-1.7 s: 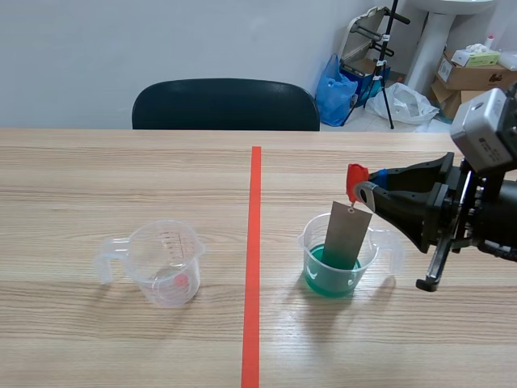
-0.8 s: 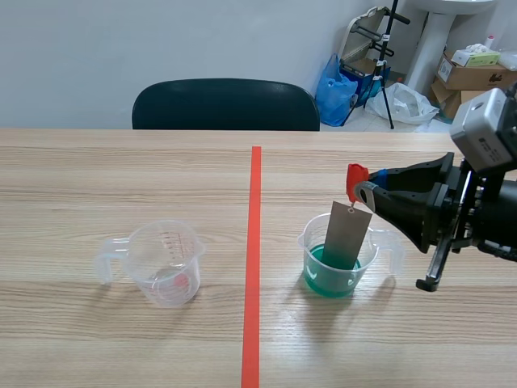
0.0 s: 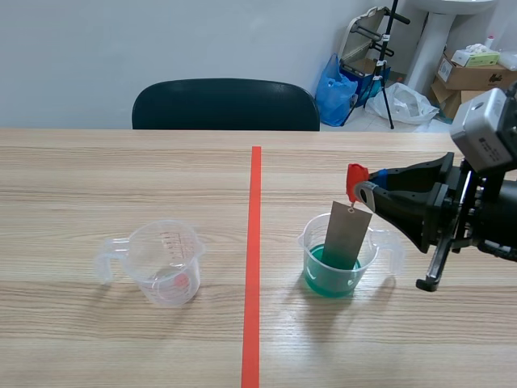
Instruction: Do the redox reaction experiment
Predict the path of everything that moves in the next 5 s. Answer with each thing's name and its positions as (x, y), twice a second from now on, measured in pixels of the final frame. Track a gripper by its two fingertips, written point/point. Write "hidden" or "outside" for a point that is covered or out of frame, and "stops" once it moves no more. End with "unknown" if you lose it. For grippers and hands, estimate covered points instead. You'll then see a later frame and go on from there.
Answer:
metal plate with red handle: (347, 225) (355, 207) (362, 182) (364, 159) (359, 144) stops
robot's right gripper: (363, 183)/(364, 182) (371, 166)/(372, 164) (391, 119)/(392, 118) (397, 76)/(398, 74) (388, 58)/(389, 56) stops

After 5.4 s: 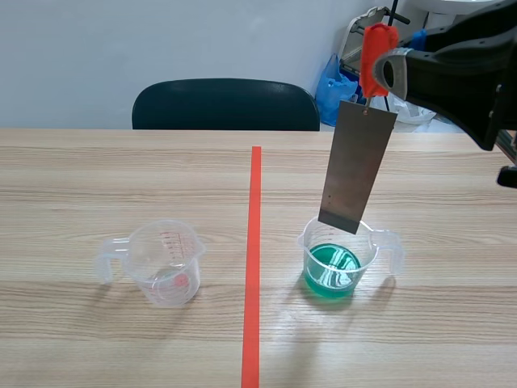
robot's left gripper: outside outside outside outside (78, 226)/(78, 226) (264, 195)/(264, 195) (307, 192)/(307, 192) (306, 191)/(306, 191) (263, 189)/(263, 189) outside outside

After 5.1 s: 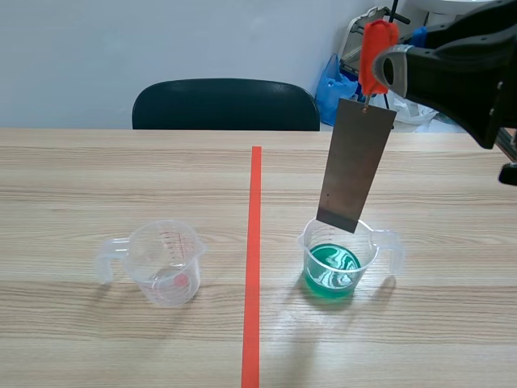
metal plate with red handle: (359, 144) (359, 144) (359, 144) (359, 144) (359, 144) (359, 144) (359, 144) (359, 144) (359, 144) (359, 144) (320, 131)
robot's right gripper: (388, 57)/(389, 56) (388, 57)/(389, 56) (388, 57)/(389, 56) (388, 57)/(389, 56) (388, 57)/(389, 56) (388, 57)/(389, 56) (388, 57)/(389, 56) (388, 57)/(389, 56) (388, 57)/(389, 56) (388, 57)/(389, 56) (352, 46)/(354, 44)

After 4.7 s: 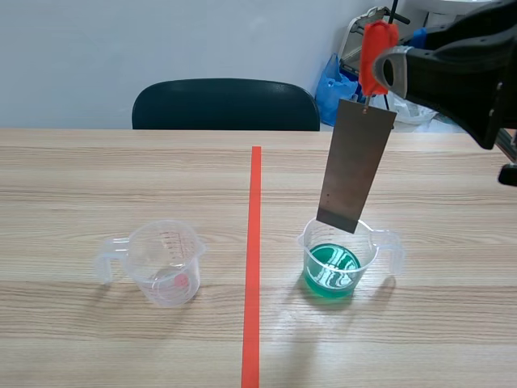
metal plate with red handle: (359, 145) (295, 121) (193, 121) (143, 141) (131, 165) stops
robot's right gripper: (387, 60)/(389, 58) (304, 24)/(305, 23) (188, 31)/(190, 30) (116, 54)/(118, 53) (101, 86)/(103, 84) stops

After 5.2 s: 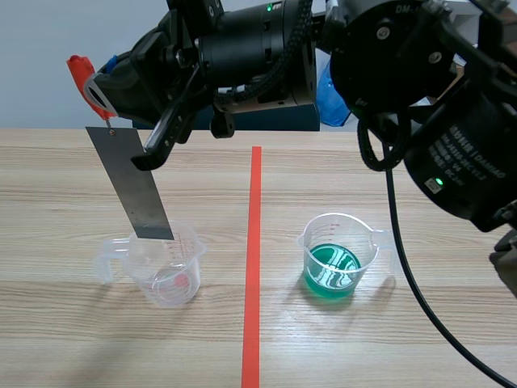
metal plate with red handle: (128, 164) (128, 164) (124, 163) (140, 189) (157, 215) (159, 214) (154, 229) (151, 237) (145, 246) (137, 257) (137, 257)
robot's right gripper: (98, 83)/(100, 81) (98, 83)/(100, 81) (95, 76)/(96, 74) (129, 132)/(130, 130) (140, 155)/(141, 154) (142, 155)/(143, 154) (134, 181)/(154, 144) (127, 201)/(163, 133) (115, 232)/(147, 158) (105, 243)/(137, 166) (105, 243)/(137, 166)

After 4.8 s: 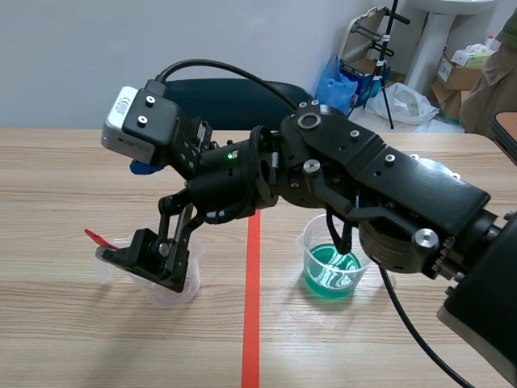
metal plate with red handle: (137, 257) (137, 257) (137, 257) (137, 257) (137, 257) (137, 257) (137, 257) (137, 257) (137, 260) (135, 268) (134, 276)
robot's right gripper: (105, 243)/(137, 166) (105, 243)/(137, 166) (105, 243)/(137, 166) (105, 243)/(137, 166) (105, 243)/(137, 166) (105, 243)/(137, 166) (105, 243)/(137, 166) (105, 243)/(137, 166) (104, 243)/(136, 166) (91, 283)/(131, 184) (182, 203)/(242, 104)

